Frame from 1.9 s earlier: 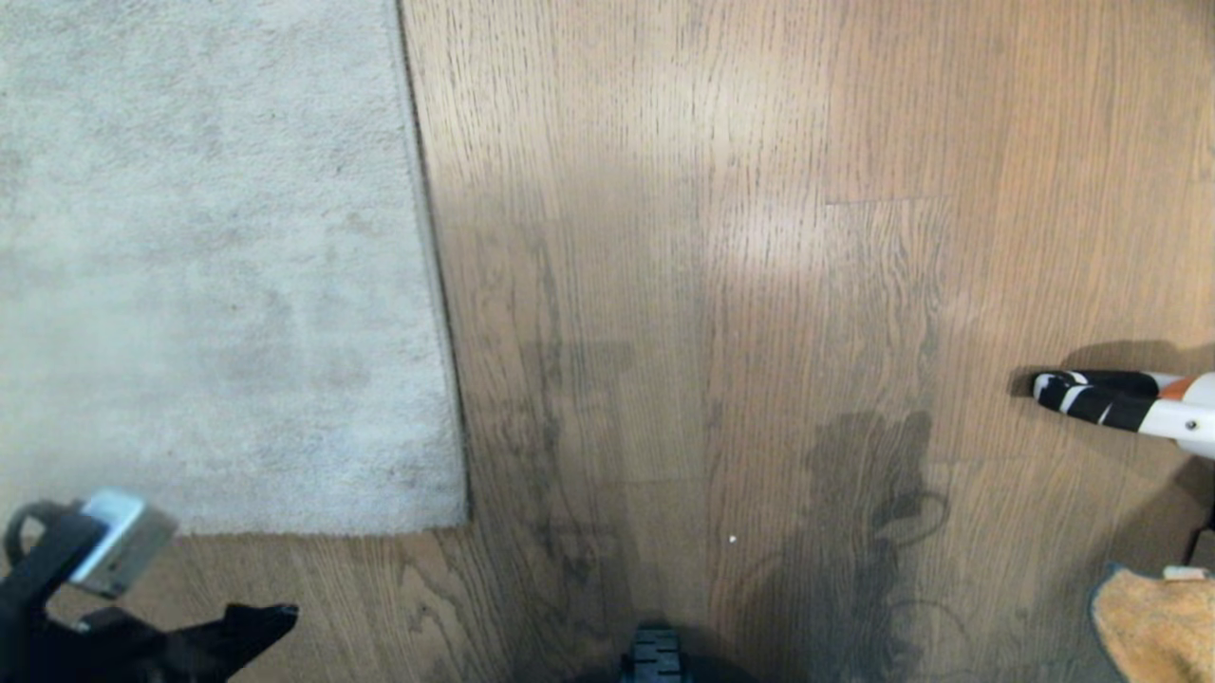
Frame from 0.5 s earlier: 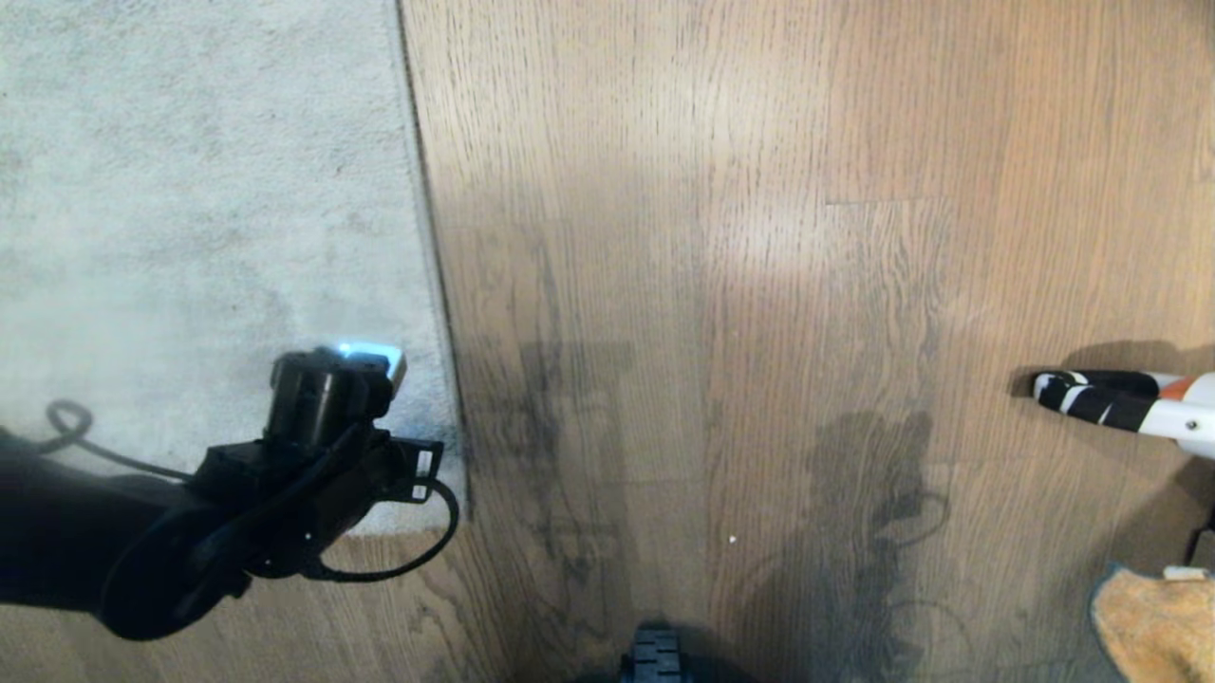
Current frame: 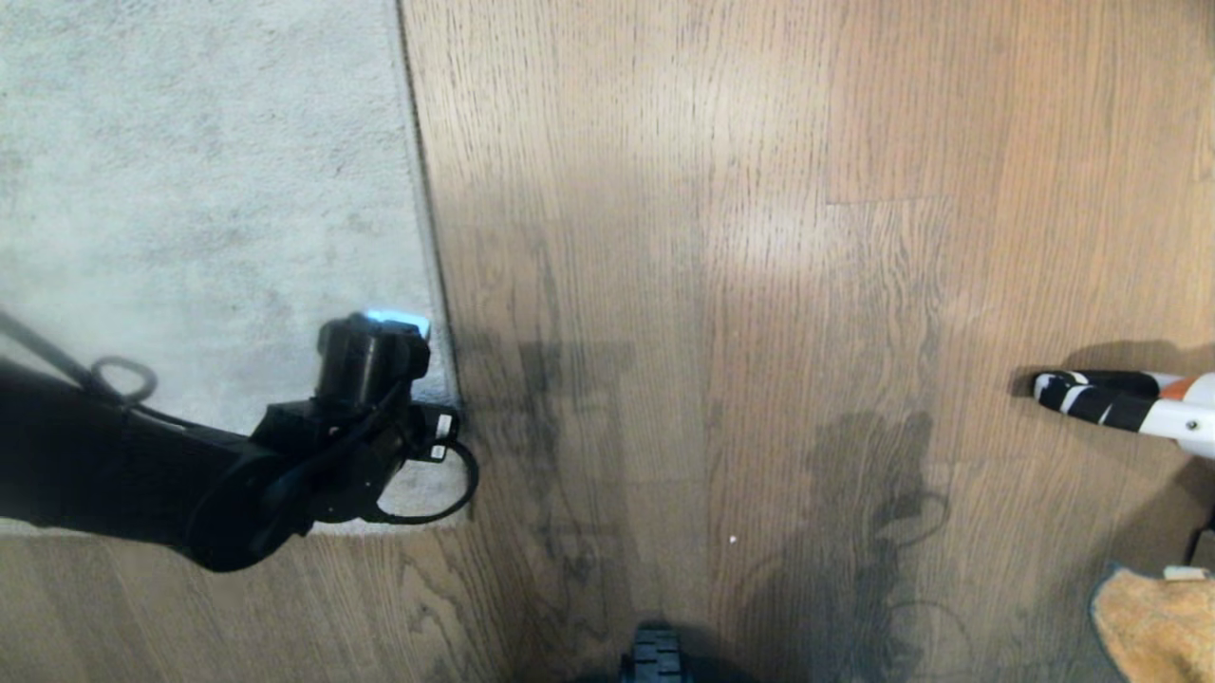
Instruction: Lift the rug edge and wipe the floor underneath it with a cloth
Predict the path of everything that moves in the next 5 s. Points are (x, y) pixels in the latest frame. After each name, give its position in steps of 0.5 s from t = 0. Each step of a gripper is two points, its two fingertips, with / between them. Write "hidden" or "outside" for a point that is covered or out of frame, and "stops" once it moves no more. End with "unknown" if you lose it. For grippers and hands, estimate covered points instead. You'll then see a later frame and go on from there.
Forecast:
light gray rug: (218, 271) (218, 271) (218, 271) (217, 272) (213, 276) (206, 277) (200, 267) (197, 258) (201, 261) (203, 271) (197, 281)
robot's left gripper: (379, 398)/(463, 411) (392, 383)/(476, 398) (396, 380)/(481, 395) (373, 388)/(461, 407) (341, 388)/(428, 411) (291, 364)/(383, 393) (268, 301)/(369, 328) (276, 262)/(378, 288) (299, 259)/(400, 288) (303, 274)/(402, 313) (312, 332)/(406, 376)

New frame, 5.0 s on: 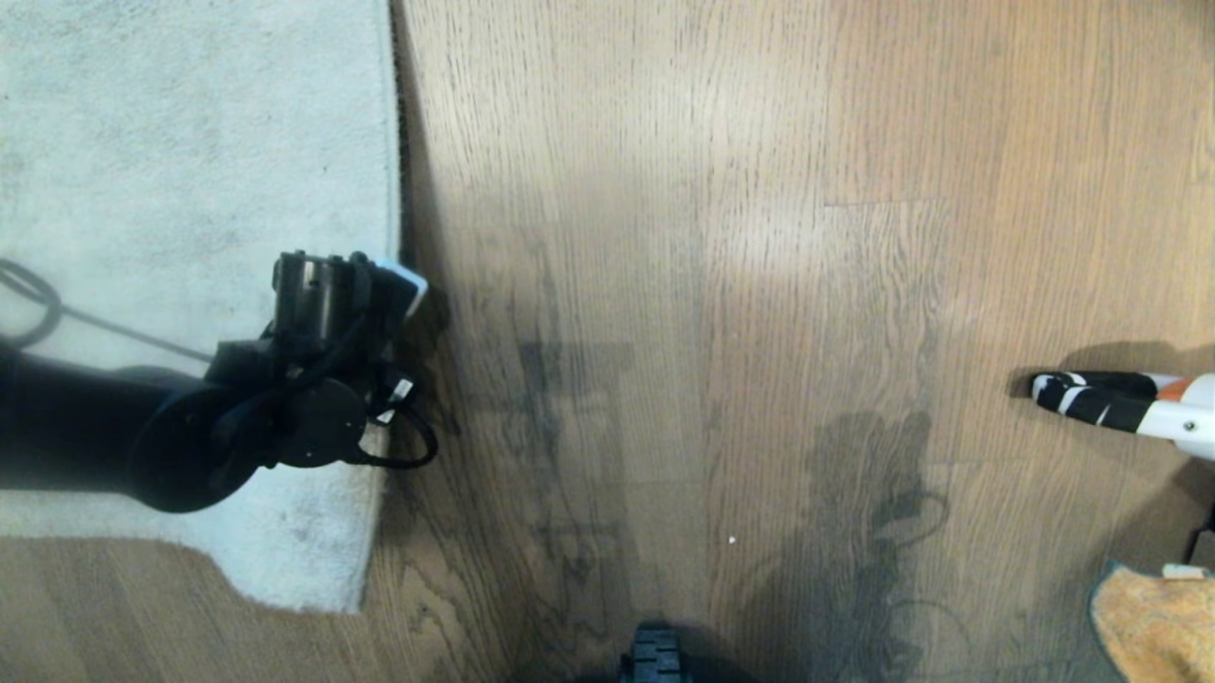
robot's left gripper: (312, 332)/(406, 376) (318, 362)/(408, 411) (338, 357)/(426, 409) (349, 378)/(428, 437) (333, 380)/(405, 448) (342, 332)/(408, 406) (369, 345)/(432, 416) (374, 368)/(435, 440) (363, 361)/(422, 433) (337, 323)/(396, 396) (337, 354)/(396, 421)

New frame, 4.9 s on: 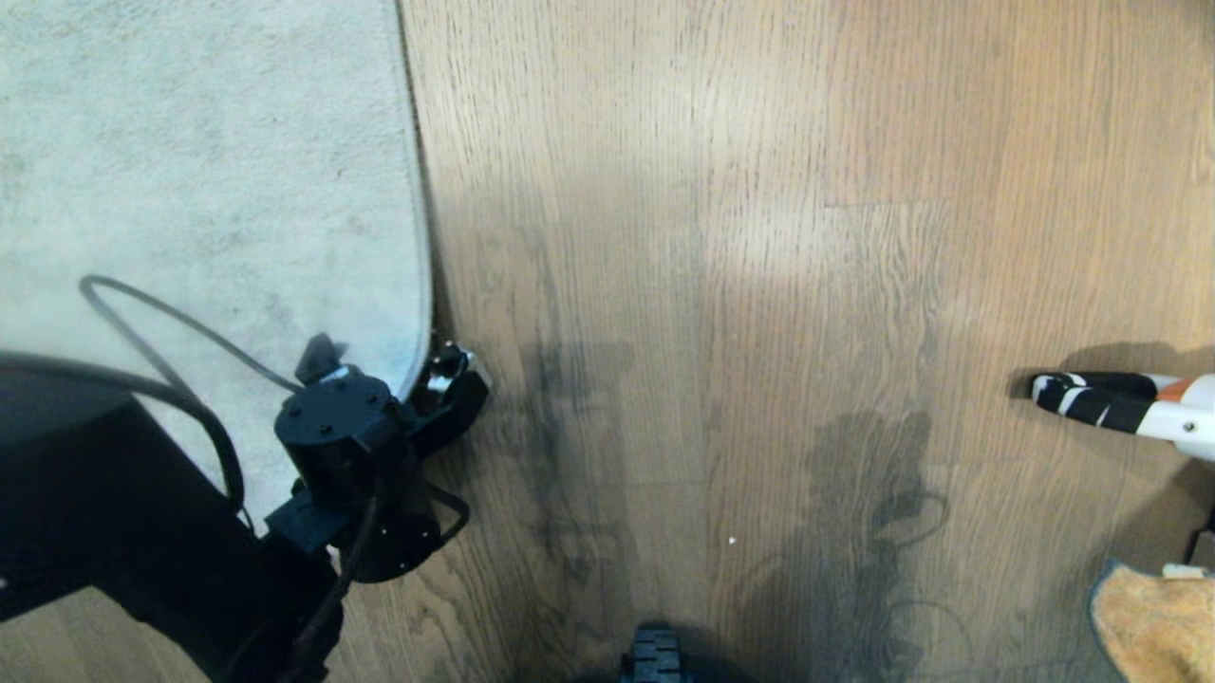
light gray rug: (205, 268) (200, 268) (201, 268) (201, 265) (199, 262) (196, 258) (189, 250) (186, 243) stops
robot's left gripper: (333, 340)/(396, 407) (344, 376)/(403, 440) (350, 400)/(393, 449) (370, 429)/(375, 433) (365, 435)/(370, 440) (333, 414)/(340, 418) (289, 392)/(296, 396) (262, 375)/(270, 378) (257, 357)/(265, 361) (247, 348)/(256, 352) (227, 333)/(237, 337)

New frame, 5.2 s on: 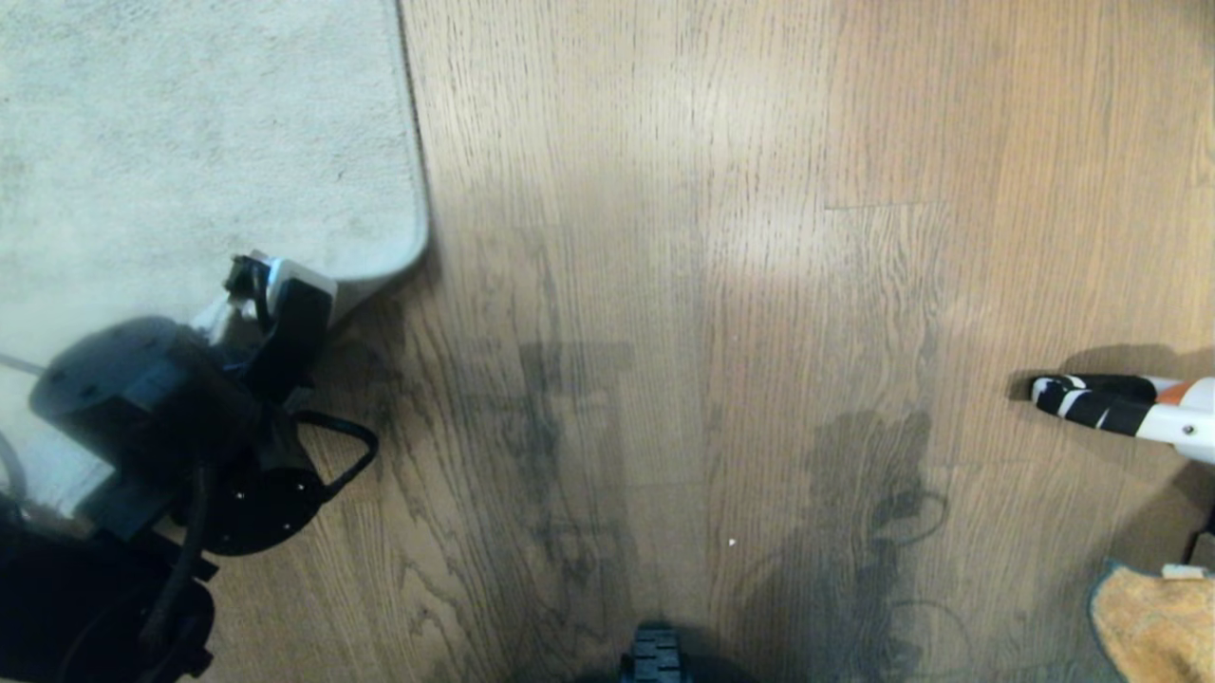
light gray rug: (178, 235) (177, 233) (175, 232) (175, 231) (175, 231) (197, 241) (216, 249) stops
robot's left gripper: (216, 326)/(227, 329) (195, 320)/(206, 323) (187, 321)/(199, 324) (184, 325)/(196, 328) (184, 326)/(196, 329) (186, 330)/(198, 333) (185, 330)/(197, 333) (183, 331)/(195, 334) (183, 332)/(195, 335) (165, 326)/(177, 329) (147, 317)/(160, 320)

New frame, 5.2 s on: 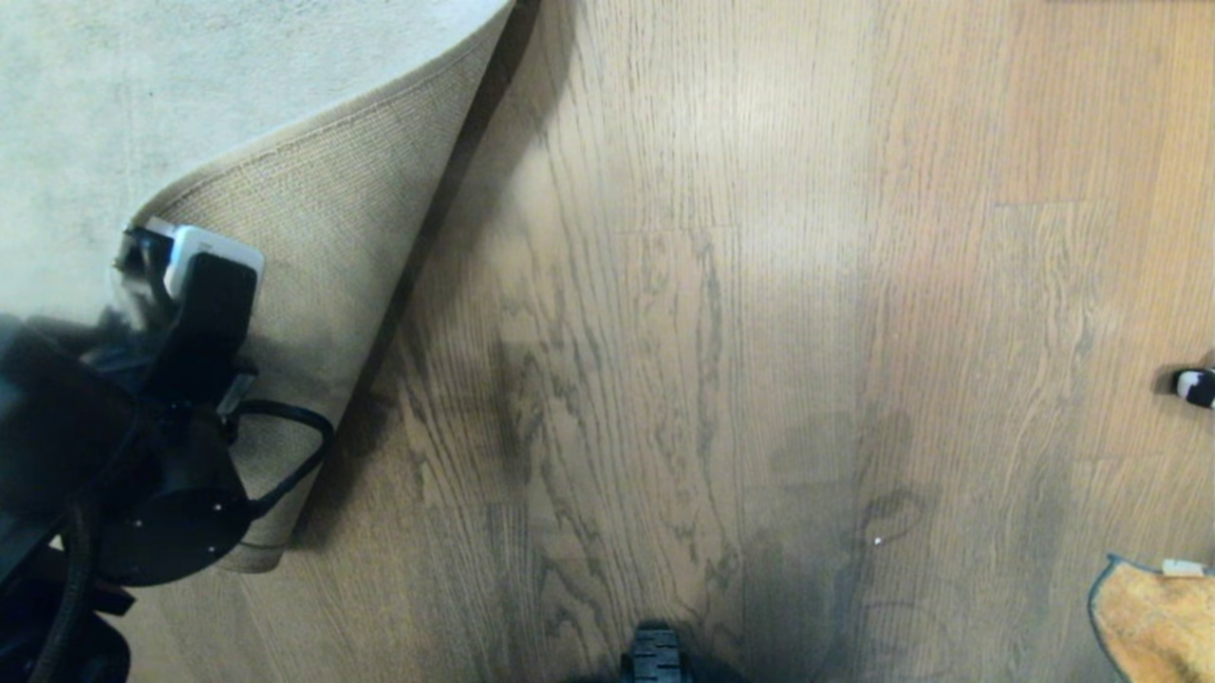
orange cloth: (1175, 641) (1119, 590) (1064, 538) (1000, 491) (828, 506) (688, 553) (616, 600) (553, 587) (504, 573) (489, 548) (480, 497)
robot's left gripper: (144, 316)/(157, 319) (143, 318)/(156, 321) (147, 320)/(160, 322) (158, 323)/(171, 326) (165, 327)/(177, 329) (165, 329)/(178, 332) (157, 334)/(169, 337) (147, 335)/(159, 337) (114, 337)/(127, 340) (98, 322)/(112, 324) (104, 301)/(118, 304)
robot's right gripper: outside outside (1175, 598)/(1181, 591) (1023, 483)/(1025, 475) (827, 470)/(831, 461) (695, 574)/(699, 560) (636, 614)/(642, 601) (553, 600)/(560, 588) (497, 582)/(504, 573) (476, 567)/(484, 559) (465, 512)/(474, 507)

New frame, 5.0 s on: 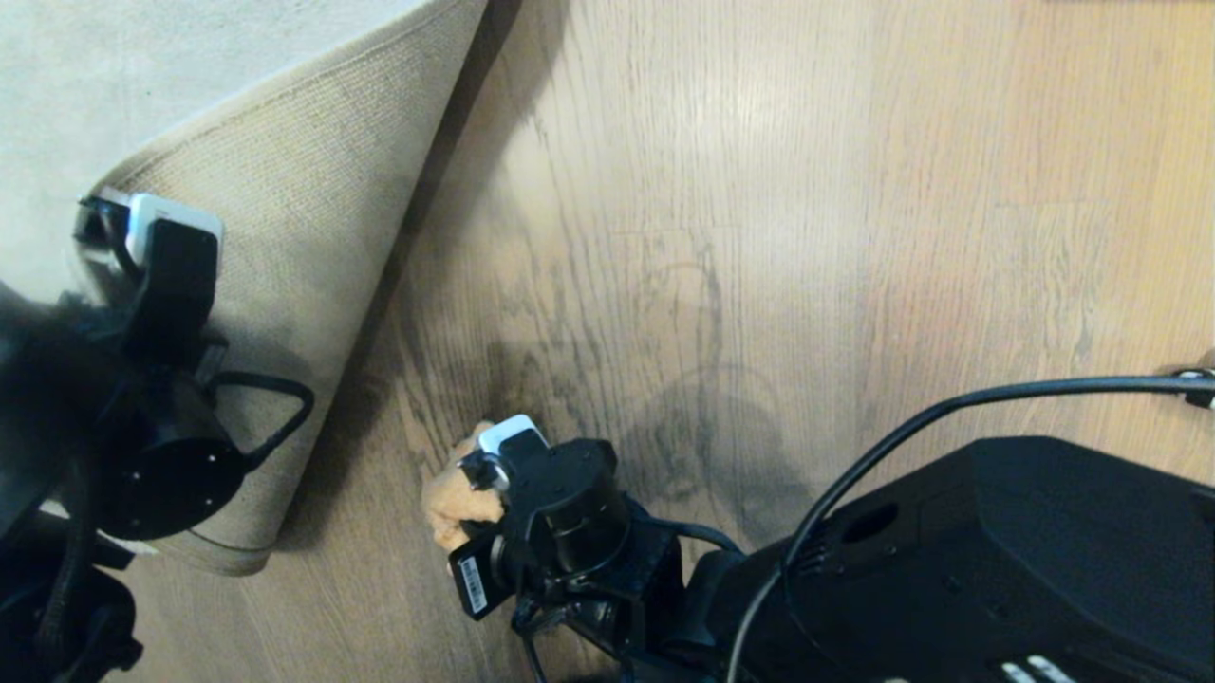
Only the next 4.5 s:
orange cloth: (480, 497) (487, 481) (494, 465) (504, 448) (524, 428) (524, 429) (490, 493) (470, 519) (494, 489) (532, 467)
robot's left gripper: (104, 301)/(118, 304) (124, 302)/(138, 304) (125, 305)/(139, 307) (126, 309)/(140, 311) (127, 311)/(140, 314) (127, 313)/(141, 316) (126, 313)/(140, 315) (126, 313)/(140, 316) (129, 324)/(142, 326) (130, 324)/(144, 327)
robot's right gripper: (465, 512)/(474, 507) (452, 518)/(460, 513) (473, 483)/(481, 479) (532, 452)/(539, 448) (575, 416)/(582, 413) (592, 406)/(599, 403) (486, 517)/(494, 511) (458, 546)/(466, 540) (524, 490)/(531, 486) (590, 453)/(596, 450)

